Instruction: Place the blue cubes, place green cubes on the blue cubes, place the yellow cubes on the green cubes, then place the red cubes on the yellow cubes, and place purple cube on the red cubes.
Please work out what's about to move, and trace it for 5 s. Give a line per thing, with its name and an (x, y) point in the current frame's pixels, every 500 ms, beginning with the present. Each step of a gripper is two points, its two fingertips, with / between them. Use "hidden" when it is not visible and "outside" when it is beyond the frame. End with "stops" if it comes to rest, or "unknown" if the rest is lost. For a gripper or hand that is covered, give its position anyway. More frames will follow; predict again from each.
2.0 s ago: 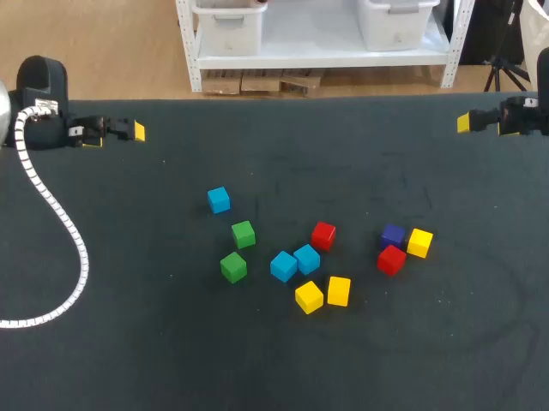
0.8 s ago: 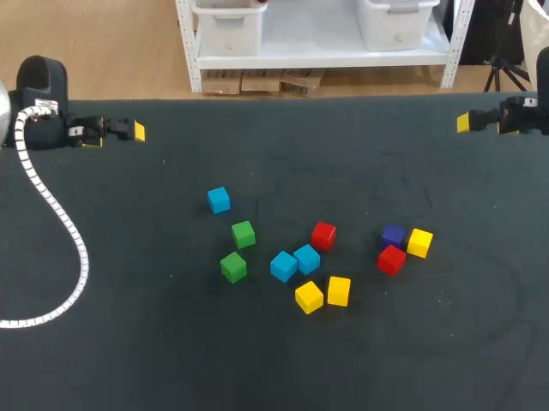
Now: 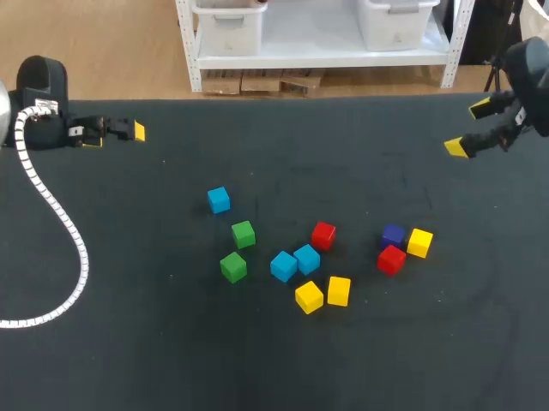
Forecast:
robot's right gripper: (450, 148)/(473, 115) (459, 163)/(460, 117) (469, 165)/(454, 121) (448, 171)/(417, 130) (398, 201)/(355, 163) (354, 243)/(307, 207) (320, 261)/(274, 227) (300, 269)/(263, 242) (295, 276)/(259, 250) (288, 274)/(265, 258) (292, 269)/(274, 256)

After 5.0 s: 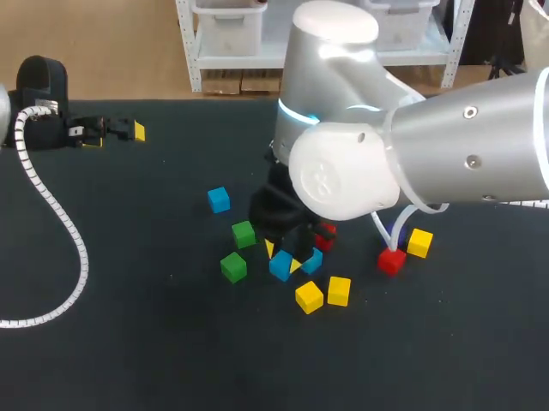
light blue cube: (281, 265) (283, 253) (288, 232) (291, 211) (286, 210) stops
robot's right gripper: (292, 269)/(274, 256) (291, 263)/(280, 251) (297, 224)/(293, 211) (298, 219)/(298, 204) (293, 216)/(293, 202) (288, 218)/(289, 204) (288, 217)/(289, 204) (288, 217)/(288, 203) (287, 216)/(288, 202) (288, 219)/(289, 203) (293, 219)/(294, 181)

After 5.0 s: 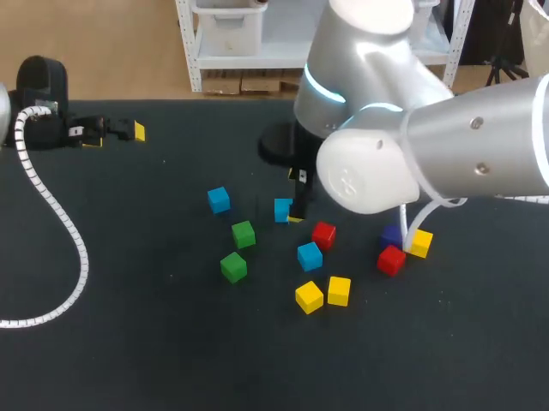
light blue cube: (310, 257) (310, 257) (310, 257) (310, 257) (310, 257) (310, 257) (310, 257) (310, 252) (310, 229) (310, 212) (311, 208)
red cube: (323, 235) (323, 235) (323, 235) (323, 235) (323, 235) (323, 235) (323, 235) (326, 234) (332, 234) (332, 230) (333, 229)
robot's right gripper: (293, 219)/(294, 181) (326, 224)/(318, 183) (335, 253)/(320, 211) (321, 266)/(312, 244) (319, 268)/(305, 242) (321, 264)/(309, 242) (322, 266)/(308, 242) (319, 258)/(311, 245) (320, 234)/(316, 220) (317, 214)/(315, 200) (318, 214)/(316, 201)

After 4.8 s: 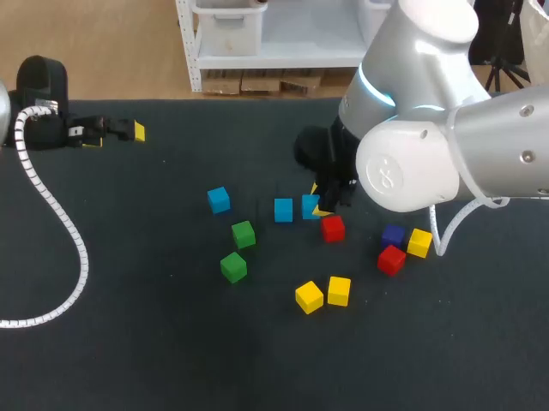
robot's right gripper: (318, 213)/(317, 199) (317, 215)/(315, 202) (317, 215)/(316, 202) (316, 216)/(314, 202) (316, 216)/(314, 203) (316, 216)/(315, 202) (318, 218)/(316, 200) (322, 219)/(320, 181) (360, 198)/(358, 163) (392, 193)/(385, 161) (397, 194)/(386, 162)

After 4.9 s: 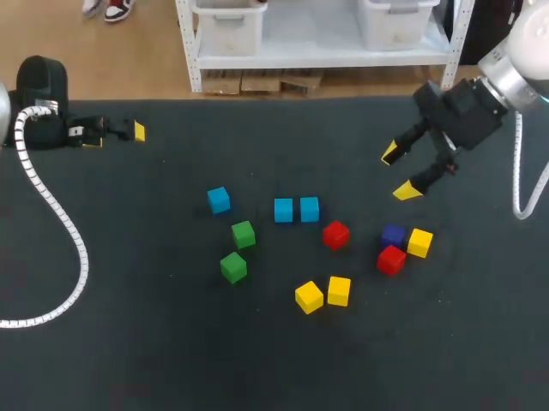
light blue cube: (219, 200) (219, 200) (219, 200) (219, 200) (219, 200) (219, 200) (219, 200) (219, 200) (219, 200) (219, 200) (228, 195)
robot's left gripper: (100, 140)/(140, 136) (100, 140)/(140, 136) (99, 140)/(139, 143) (130, 126)/(165, 152) (155, 133)/(170, 174) (185, 150)/(189, 191) (192, 162)/(208, 197) (199, 178)/(216, 211) (203, 180)/(220, 212) (209, 192)/(217, 209) (217, 190)/(221, 201)

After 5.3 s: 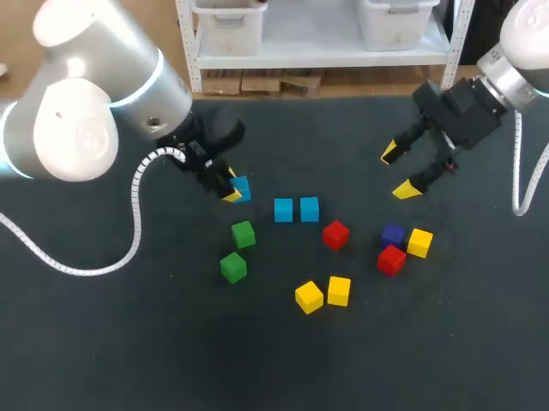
light blue cube: (240, 189) (254, 197) (258, 204) (256, 210) stops
robot's left gripper: (233, 183)/(236, 196) (252, 189)/(253, 202) (252, 199)/(253, 212) (250, 204)/(251, 216) (250, 206)/(251, 219) (252, 205)/(253, 218) stops

